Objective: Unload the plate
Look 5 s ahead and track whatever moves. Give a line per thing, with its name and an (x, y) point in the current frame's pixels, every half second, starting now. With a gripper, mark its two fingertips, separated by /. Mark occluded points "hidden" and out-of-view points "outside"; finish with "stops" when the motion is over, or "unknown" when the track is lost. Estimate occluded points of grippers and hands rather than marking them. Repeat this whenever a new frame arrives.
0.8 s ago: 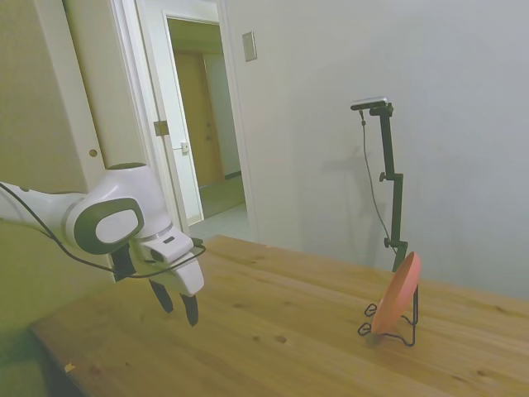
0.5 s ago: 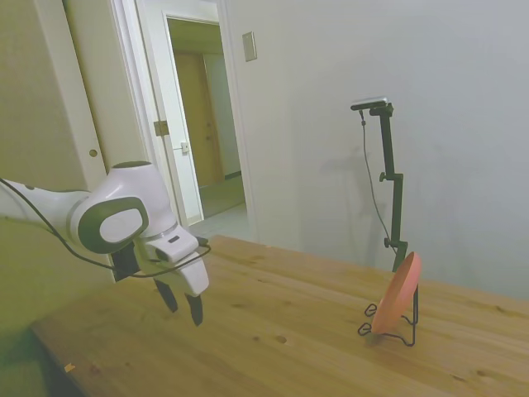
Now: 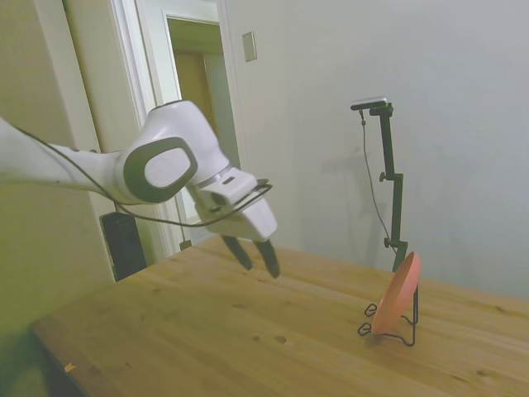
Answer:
orange plate: (397, 294) (397, 294) (397, 294) (397, 294) (397, 294) (397, 294) (397, 294) (397, 288) (361, 249) (314, 253) (275, 299)
gripper: (277, 274)/(252, 266) (336, 250)/(306, 246) (399, 253)/(365, 251) (434, 269)/(399, 266) (435, 282)/(400, 278) (432, 281)/(400, 278) (425, 283)/(406, 280) (416, 277)/(413, 276) (391, 231)/(391, 231) (306, 252)/(306, 252) (293, 315)/(293, 315)

